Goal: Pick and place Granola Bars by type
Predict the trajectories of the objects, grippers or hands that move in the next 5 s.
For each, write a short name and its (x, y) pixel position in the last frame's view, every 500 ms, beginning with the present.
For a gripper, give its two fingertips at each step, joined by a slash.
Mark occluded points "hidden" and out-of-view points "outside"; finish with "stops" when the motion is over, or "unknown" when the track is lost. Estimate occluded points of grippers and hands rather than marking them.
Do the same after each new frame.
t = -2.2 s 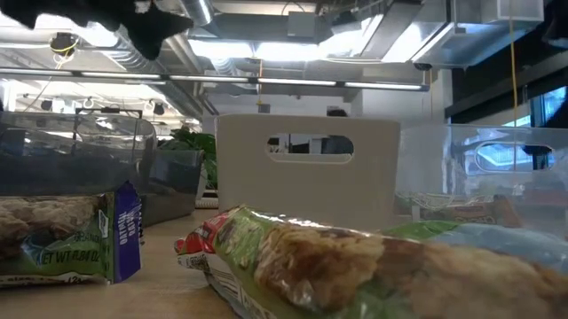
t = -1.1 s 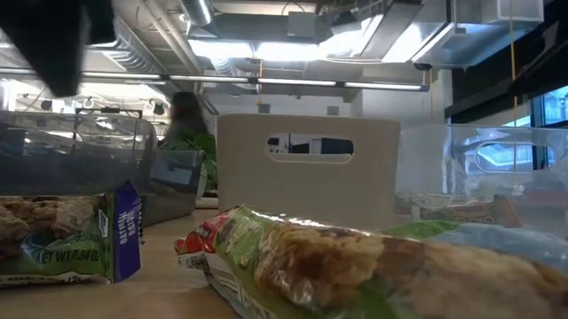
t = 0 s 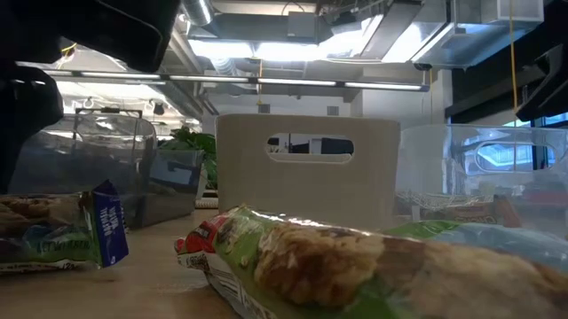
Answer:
green and purple granola bar: (53, 230) (53, 230) (51, 231) (24, 192) (89, 41) (105, 66) (103, 142) (102, 188) hidden hidden hidden
robot's left gripper: outside outside outside outside (145, 29)/(147, 20) (153, 78)/(158, 77) (137, 124)/(143, 125) (133, 124)/(146, 127) (219, 49)/(231, 41) outside outside

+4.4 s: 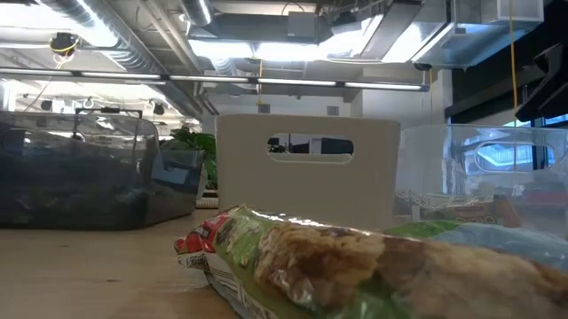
green and red granola bar: (373, 273) (373, 273) (373, 273) (371, 272) (370, 271) (368, 269) (341, 245) (322, 167) (304, 90) hidden hidden
robot's left gripper: outside outside (387, 0)/outside (318, 153)/(230, 132) (286, 256)/(173, 311) (269, 281)/outside (243, 292)/(228, 302) (322, 57)/(317, 49) (282, 97)/(287, 98) (286, 121)/(292, 122) (288, 120)/(300, 120)
robot's right gripper: (551, 111)/(525, 115) (550, 111)/(525, 115) (550, 110)/(525, 114) (549, 108)/(524, 113) (546, 106)/(522, 111) (543, 104)/(519, 109) (543, 104)/(519, 109) (543, 104)/(519, 109) (543, 104)/(519, 109) (544, 105)/(521, 110) (557, 59)/(526, 78)

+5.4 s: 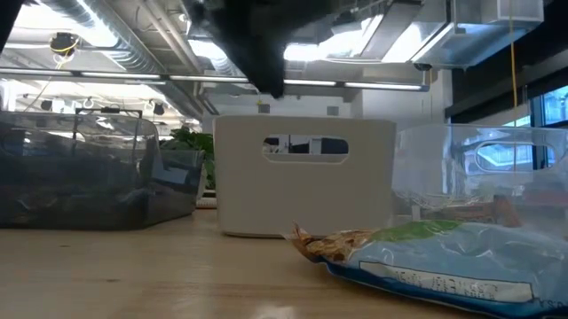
light blue granola bar: (448, 264) (448, 263) (448, 263) (446, 262) (440, 262) (435, 261) (435, 261) (461, 225) (484, 120) (501, 49) (475, 161)
robot's left gripper: (266, 91)/(277, 96) (277, 71)/(284, 76) (319, 107)/(308, 103) outside outside outside outside outside outside outside outside
robot's right gripper: outside outside/(472, 30) (524, 172)/(466, 192) outside/(467, 291) (477, 312)/(444, 283) (469, 305)/(452, 288) (472, 306)/(453, 288) (507, 258)/(484, 247) (554, 141)/(526, 148) (494, 58)/(495, 63) (444, 145)/(452, 144)

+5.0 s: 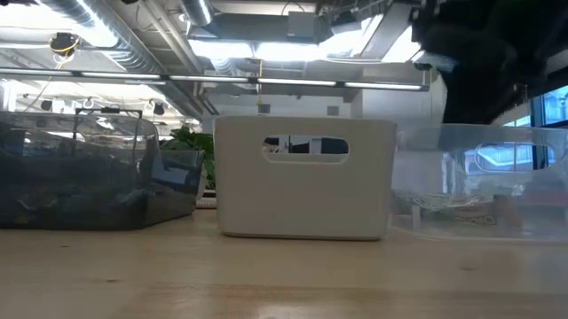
light blue granola bar: (475, 161) (465, 180) (456, 196) (453, 202) (449, 209) stops
blue and red granola bar: hidden hidden hidden hidden hidden hidden hidden hidden hidden (471, 30) (343, 41)
robot's right gripper: (444, 145)/(452, 144) (440, 175)/(447, 172) (443, 183)/(456, 179) (540, 106)/(545, 105) outside outside outside outside outside (468, 43)/(472, 48) (322, 38)/(328, 45)

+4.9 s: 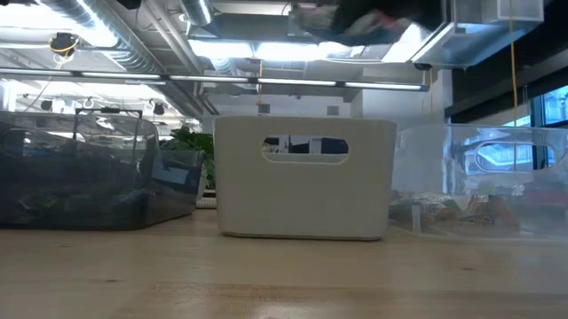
blue and red granola bar: (351, 25) (315, 105) (306, 158) hidden hidden hidden hidden hidden hidden hidden hidden
robot's left gripper: outside outside outside outside outside outside (232, 30)/(232, 25) (282, 87)/(282, 87) (294, 101)/(294, 100) (293, 101)/(294, 100) (295, 104)/(300, 102)
robot's right gripper: (337, 30)/(342, 38) (304, 112)/(311, 114) (293, 125)/(306, 129) (386, 74)/(393, 78) (439, 91)/(448, 91) (436, 118)/(444, 120) (438, 124)/(446, 127) (424, 124)/(433, 124) (428, 128)/(438, 130) stops

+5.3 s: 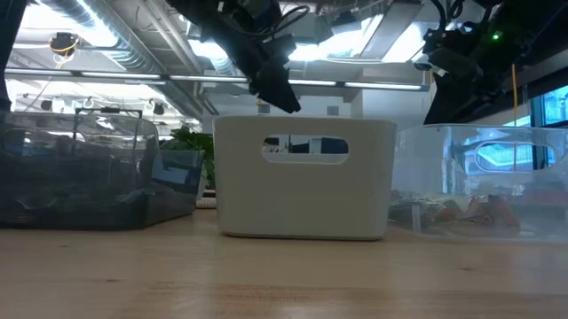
robot's left gripper: (293, 110)/(299, 109) (290, 114)/(295, 112) (283, 120)/(287, 118) (296, 123)/(296, 122) (309, 159)/(305, 160) (292, 144)/(291, 143) (251, 96)/(257, 91) (230, 84)/(235, 76) (228, 101)/(233, 93) stops
robot's right gripper: (427, 127)/(436, 128) (425, 126)/(435, 127) (420, 122)/(429, 123) (419, 121)/(428, 122) (414, 116)/(422, 115) (372, 97)/(381, 101) (324, 136)/(330, 139) (301, 180)/(312, 179) (301, 206)/(315, 204) (305, 210)/(315, 209) (312, 205)/(317, 204)

